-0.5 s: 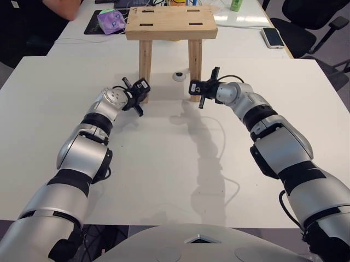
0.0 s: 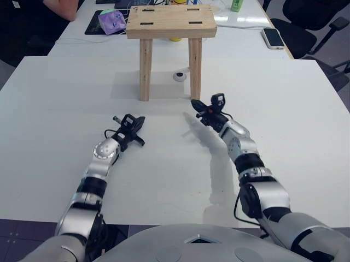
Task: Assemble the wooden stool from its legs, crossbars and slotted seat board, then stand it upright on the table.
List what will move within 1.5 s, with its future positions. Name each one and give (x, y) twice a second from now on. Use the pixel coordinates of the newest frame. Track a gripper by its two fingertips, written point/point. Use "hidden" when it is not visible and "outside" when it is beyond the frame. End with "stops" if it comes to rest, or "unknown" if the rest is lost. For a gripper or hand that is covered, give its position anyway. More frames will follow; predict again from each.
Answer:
left gripper: (143, 116)/(145, 117) (128, 93)/(130, 93) (133, 86)/(135, 86) (138, 79)/(141, 79)
right gripper: (191, 101)/(192, 99) (215, 108)/(217, 107) (210, 99)/(212, 98) (204, 89)/(207, 88)

